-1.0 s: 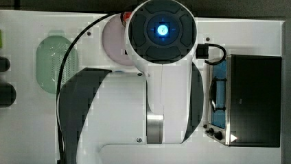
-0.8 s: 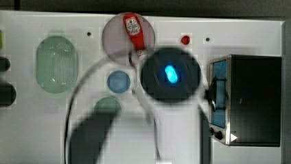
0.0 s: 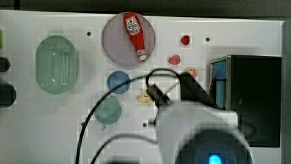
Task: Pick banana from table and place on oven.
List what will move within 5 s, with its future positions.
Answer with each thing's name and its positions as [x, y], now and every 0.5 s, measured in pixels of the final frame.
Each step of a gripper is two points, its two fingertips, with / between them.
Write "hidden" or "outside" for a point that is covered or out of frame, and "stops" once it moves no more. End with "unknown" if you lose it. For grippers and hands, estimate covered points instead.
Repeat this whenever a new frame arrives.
gripper: [179, 121]/[158, 95] [168, 103]/[153, 85] [161, 104]/[147, 89] [162, 111]/[151, 97] [157, 106]/[150, 98] [154, 101]/[148, 95] [158, 91]/[152, 83] [182, 79]/[174, 69] [230, 95]/[223, 86] [257, 104]/[251, 96] [257, 109]/[245, 94]

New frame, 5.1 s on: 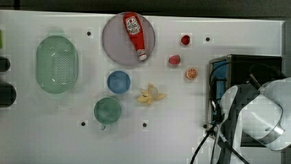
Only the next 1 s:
gripper: [257, 107]/[244, 91] [253, 109]/[232, 93] [205, 80]/[179, 61]

